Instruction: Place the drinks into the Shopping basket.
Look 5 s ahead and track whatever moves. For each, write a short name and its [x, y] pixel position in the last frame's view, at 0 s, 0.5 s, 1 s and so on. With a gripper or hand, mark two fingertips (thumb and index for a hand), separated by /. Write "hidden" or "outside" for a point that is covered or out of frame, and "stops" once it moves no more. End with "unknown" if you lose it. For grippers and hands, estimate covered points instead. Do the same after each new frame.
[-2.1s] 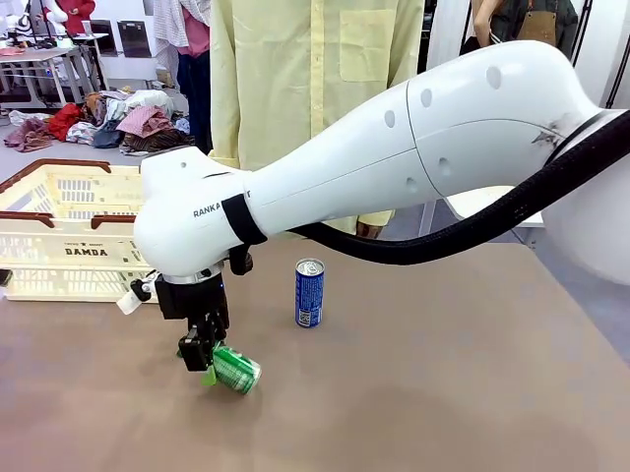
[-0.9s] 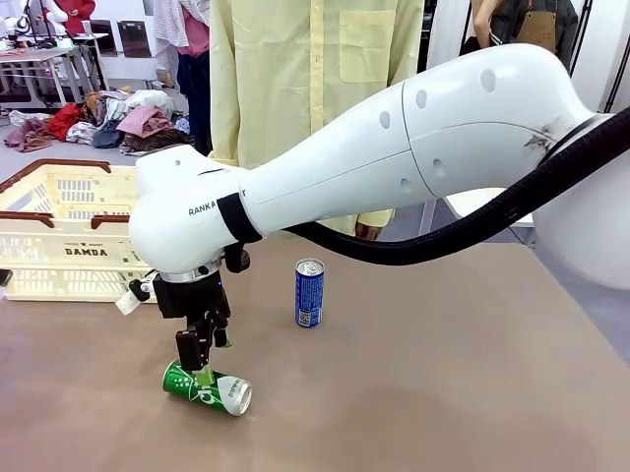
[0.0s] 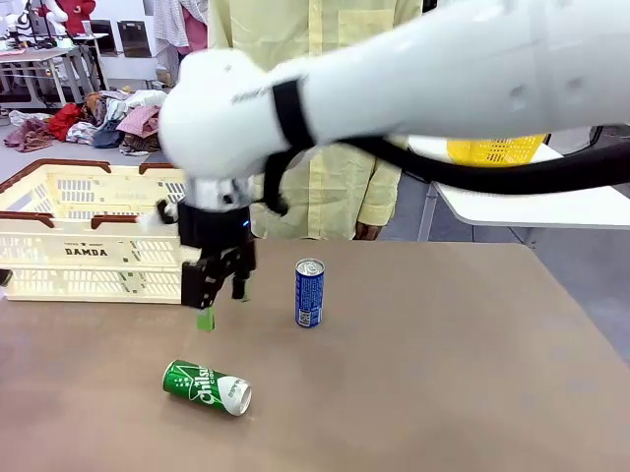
robot's left gripper: outside/[6, 278] outside/[5, 278] outside/[5, 278] outside/[5, 278] outside/[5, 278] [54, 249]/[60, 271] [174, 292]/[178, 264] [195, 328]/[225, 281] [191, 336]/[218, 289] [190, 357]/[220, 310] [202, 395]/[228, 348]
robot's right gripper: [241, 300]/[203, 326] [379, 295]/[332, 271] [516, 260]/[514, 200] [527, 300]/[542, 253] [540, 277]/[554, 225] stops

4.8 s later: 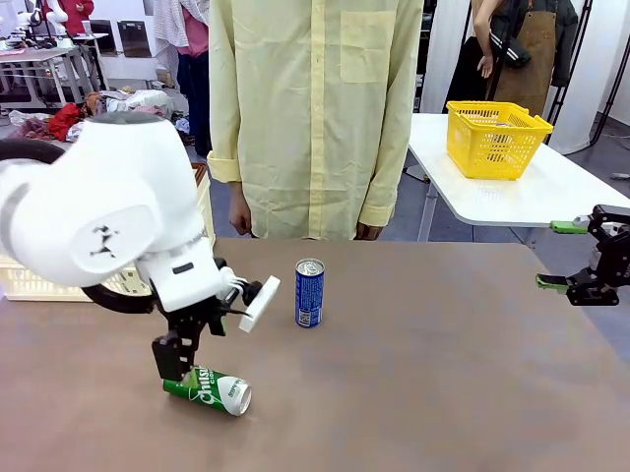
green Chilsung cider can: [207, 387] [207, 387] [207, 387] [206, 389] [206, 390] [207, 389] [181, 362] [148, 328] [149, 327] [119, 255] [102, 179]
robot's left gripper: [191, 384]/[221, 337] [209, 411]/[233, 364] [200, 428]/[225, 383] [202, 429]/[227, 386] [210, 425]/[226, 396] [216, 422]/[227, 403] [216, 420]/[227, 401] [164, 374]/[177, 353] [170, 364]/[180, 342] [155, 328]/[163, 309] [114, 187]/[117, 176]

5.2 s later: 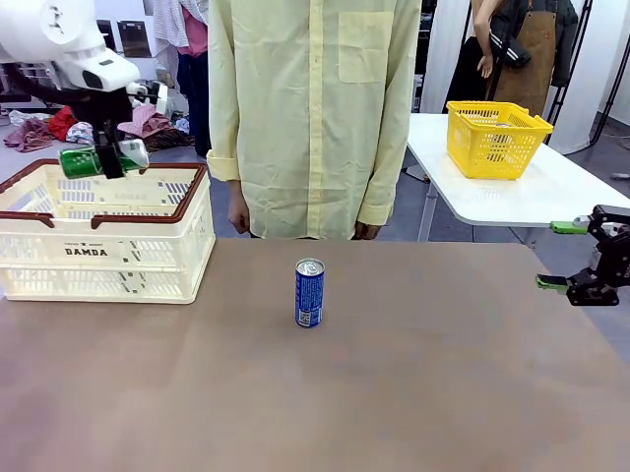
green Chilsung cider can: [103, 159] [102, 166] [100, 173] [98, 186] [94, 210] [92, 219] [100, 252] [116, 278] stops
hand on the left: [247, 230]/[241, 233] [247, 230]/[241, 233] [246, 230]/[241, 233] [246, 230]/[241, 233] [247, 230]/[242, 233] [248, 230]/[243, 232] [250, 229]/[243, 232] [251, 229]/[244, 232] [275, 235]/[267, 238] [312, 235]/[306, 241] [315, 234]/[308, 240]
hand on the right: [354, 236]/[359, 239] [354, 236]/[359, 239] [354, 235]/[359, 238] [355, 235]/[360, 238] [355, 235]/[360, 238] [357, 234]/[361, 237] [358, 234]/[363, 237] [359, 234]/[364, 237] [376, 216]/[379, 220] [394, 172]/[402, 175] [494, 120]/[505, 123]
robot's left gripper: [121, 186]/[122, 176] [130, 188]/[130, 179] [129, 194]/[131, 185] [106, 211]/[112, 202] [102, 235]/[108, 226] [105, 243]/[111, 235] [102, 245]/[111, 235] [95, 237]/[109, 220] [92, 218]/[103, 203] [61, 122]/[80, 126] outside/[5, 138]

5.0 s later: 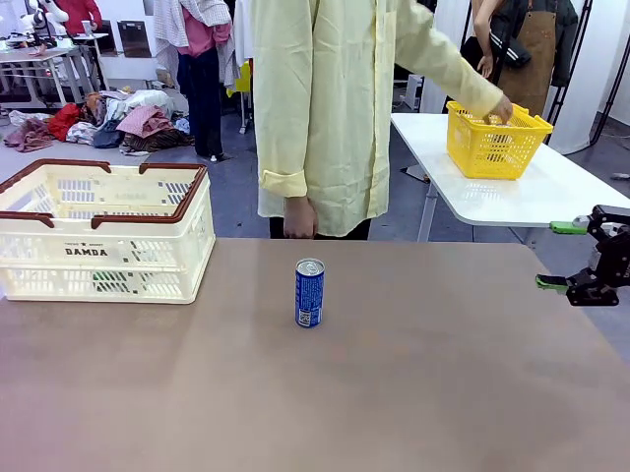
blue Pocari Sweat can: [502, 141] [502, 141] [499, 122] [495, 104] [494, 110] [497, 114] [506, 112] [519, 105] [466, 149] [418, 235] [386, 310]
hand on the left: [315, 234]/[308, 240] [299, 235]/[291, 239] [291, 236]/[283, 240] [281, 236]/[273, 239] [275, 236]/[268, 239] [270, 236]/[262, 239] [262, 235]/[255, 238] [254, 234]/[248, 237] [247, 231]/[241, 234] [243, 223]/[237, 226] [236, 210]/[232, 214]
hand on the right: [494, 120]/[505, 123] [495, 133]/[509, 135] [492, 125]/[506, 121] [485, 107]/[499, 102] [484, 110]/[498, 107] [488, 115]/[502, 112] [495, 116]/[511, 108] [491, 117]/[514, 99] [445, 147]/[471, 141] [401, 226]/[440, 235] [372, 293]/[406, 314]
robot's left gripper: outside/[5, 138] outside outside outside outside outside outside/[8, 175] [171, 124]/[158, 163] [299, 192]/[262, 215] [310, 219]/[268, 238] [211, 188]/[184, 219]

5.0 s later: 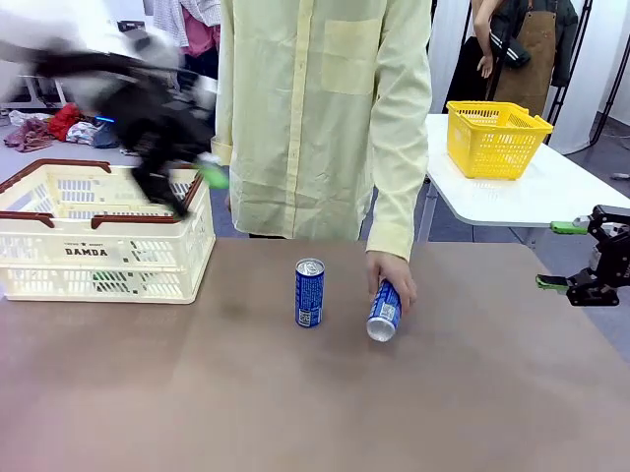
blue Pocari Sweat can: [386, 310] [377, 334] stops
hand on the left: [236, 210]/[232, 214] outside [240, 215]/[237, 220] [249, 221]/[245, 224] [256, 224]/[252, 227] [263, 227]/[259, 230] [262, 228]/[257, 231] [258, 228]/[253, 230] [254, 228]/[249, 230] stops
hand on the right: [372, 293]/[406, 314] [362, 323]/[396, 338] [372, 286]/[414, 303] [377, 260]/[388, 265] [379, 249]/[387, 254] [381, 239]/[387, 242] [378, 235]/[383, 238] [373, 232]/[378, 235] [368, 230]/[373, 233] stops
robot's left gripper: [211, 188]/[184, 219] outside outside/[5, 287] [28, 193]/[36, 249] [212, 159]/[169, 200] [281, 217]/[228, 228] [324, 242]/[274, 250] [338, 248]/[290, 256] [334, 268]/[287, 272] [332, 289]/[287, 290] [333, 293]/[289, 293]

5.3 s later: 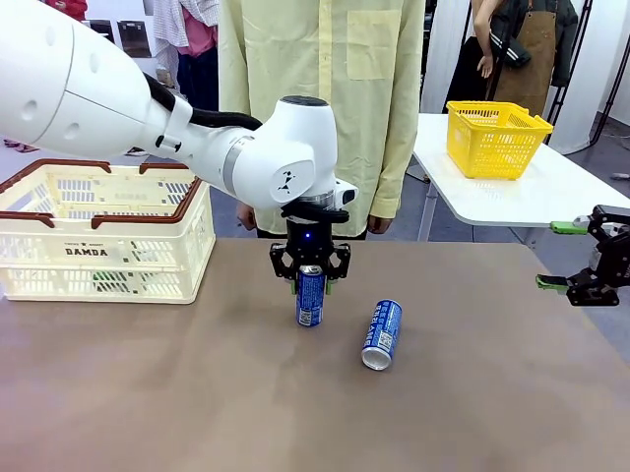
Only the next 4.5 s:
blue Pocari Sweat can: [310, 293] [311, 292] [306, 272] [249, 217] [185, 209] [169, 191] [144, 136] [146, 156] [155, 194] [159, 211]
robot's left gripper: [330, 292]/[296, 291] [326, 292]/[299, 290] [321, 268]/[293, 269] [264, 208]/[231, 214] [186, 196]/[152, 204] [198, 198]/[165, 205] [154, 117]/[123, 125] [161, 149]/[132, 153] [173, 199]/[145, 200] [173, 214]/[147, 215]

